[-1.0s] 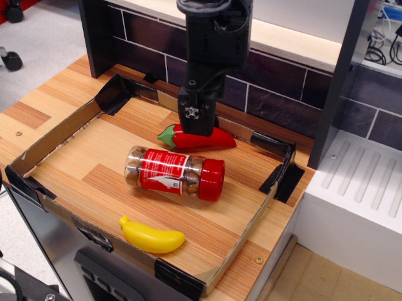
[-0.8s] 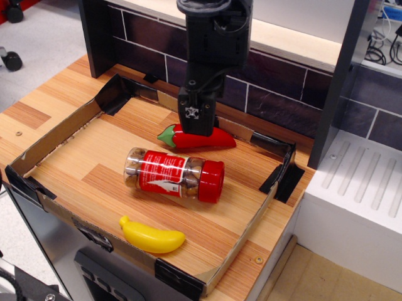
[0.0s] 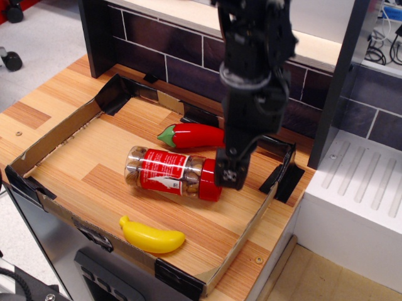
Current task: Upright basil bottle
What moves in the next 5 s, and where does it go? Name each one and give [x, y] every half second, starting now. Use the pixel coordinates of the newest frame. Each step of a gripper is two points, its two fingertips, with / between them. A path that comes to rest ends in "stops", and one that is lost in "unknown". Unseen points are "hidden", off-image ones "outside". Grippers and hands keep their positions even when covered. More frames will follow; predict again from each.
clear spice bottle with red lid and label: [175, 174] [173, 176] [172, 177] [174, 173] [175, 172] [176, 174] [201, 171] [205, 159] stops
black robot gripper: [229, 187]/[242, 155] [224, 199]/[237, 165] [219, 207]/[232, 172] [216, 209]/[227, 175] [216, 208]/[225, 177] [216, 200]/[224, 170] [219, 174]/[228, 145] [211, 154]/[221, 125] [211, 142]/[221, 114] [209, 109]/[220, 82] [207, 66]/[219, 41]

